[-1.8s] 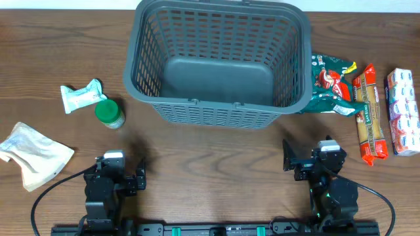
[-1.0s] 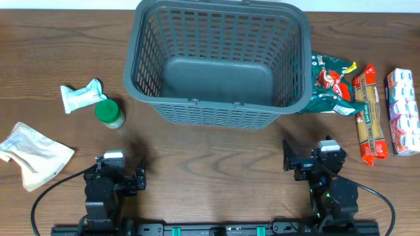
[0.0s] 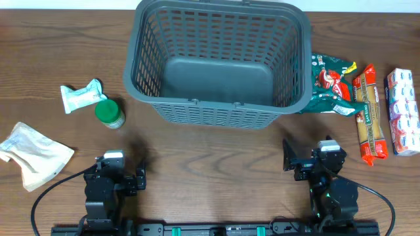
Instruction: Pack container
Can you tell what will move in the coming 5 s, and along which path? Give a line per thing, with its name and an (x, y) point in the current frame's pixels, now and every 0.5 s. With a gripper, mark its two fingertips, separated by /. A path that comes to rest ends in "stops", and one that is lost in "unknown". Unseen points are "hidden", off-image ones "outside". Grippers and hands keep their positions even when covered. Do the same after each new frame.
robot's right gripper: (288, 140)/(323, 137) (288, 140)/(323, 137) (288, 140)/(323, 137) (288, 140)/(323, 137) (320, 115)/(362, 119) (358, 73)/(409, 76) (393, 83)/outside (383, 93)/(418, 108) (363, 107)/(392, 117) (347, 107)/(378, 112) (358, 109)/(393, 110)

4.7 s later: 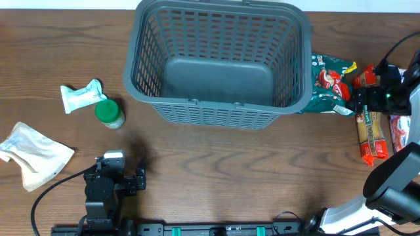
multipack of pocket tissues: (403, 111) (403, 111) (403, 111) (403, 111) (403, 111) (403, 111) (403, 111) (402, 111) (403, 110) (406, 99) (417, 60)
robot's right gripper: (351, 105)/(383, 108) (358, 114)/(393, 114) (361, 112)/(398, 112) (393, 115)/outside (403, 122)/outside outside (406, 104)/outside (390, 114)/(412, 124) (399, 118)/(401, 119) (402, 105)/(405, 106) outside

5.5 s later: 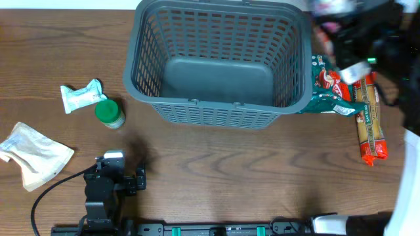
multipack of pocket tissues: (338, 36) (240, 39) (222, 62) (217, 71) (211, 90) (209, 99) stops
robot's right gripper: (315, 20)/(319, 18) (245, 49)/(247, 46) (226, 73)/(228, 70) (221, 82)/(222, 80) (216, 95)/(226, 73) (264, 52)/(299, 36) (360, 59)/(406, 64) (360, 100)/(396, 112) (324, 135)/(352, 147) (340, 133)/(367, 149) (341, 129)/(365, 146)

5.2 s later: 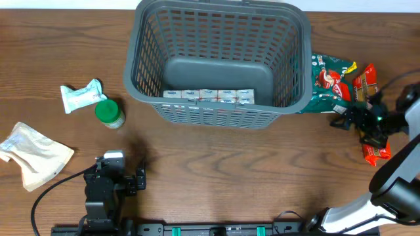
orange spaghetti packet: (371, 115) (371, 115) (372, 115) (377, 115) (375, 114) (377, 115) (377, 115) (377, 115) (377, 115) (377, 115) (389, 108)
robot's right gripper: (335, 125)/(358, 139) (335, 123)/(359, 134) (343, 125)/(369, 137) (353, 128)/(380, 142) (339, 118)/(365, 129) (381, 91)/outside (374, 99)/(410, 100) (366, 114)/(397, 118) (362, 116)/(392, 121) (362, 116)/(386, 121) (372, 118)/(373, 118)

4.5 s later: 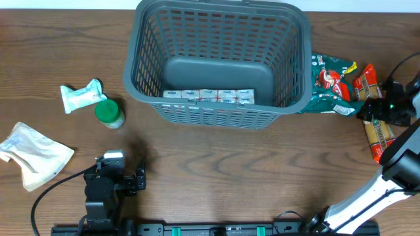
orange spaghetti packet: (377, 115) (389, 108) (401, 102) (413, 96) (367, 66) (303, 42) (233, 55) (234, 67) (229, 75) (220, 83) (217, 108)
robot's right gripper: (362, 116)/(386, 121) (372, 118)/(373, 118) (373, 119)/(374, 119) outside (397, 42)/(399, 42) (288, 32)/(289, 31) (220, 64)/(221, 63) (238, 74)/(238, 73) (226, 83)/(227, 82) (220, 90)/(221, 89) (217, 100)/(223, 83)

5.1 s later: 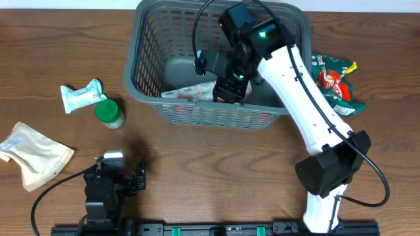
multipack of pocket tissues: (206, 94) (205, 79) stops
robot's right gripper: (216, 100)/(222, 82) (213, 83)/(225, 63) (319, 20)/(369, 17) (342, 54)/(384, 59) (319, 75)/(353, 78) (309, 96)/(340, 98) (313, 87)/(344, 90) (313, 75)/(344, 77) (306, 81)/(335, 84) (307, 86)/(330, 87) (319, 86)/(320, 86)

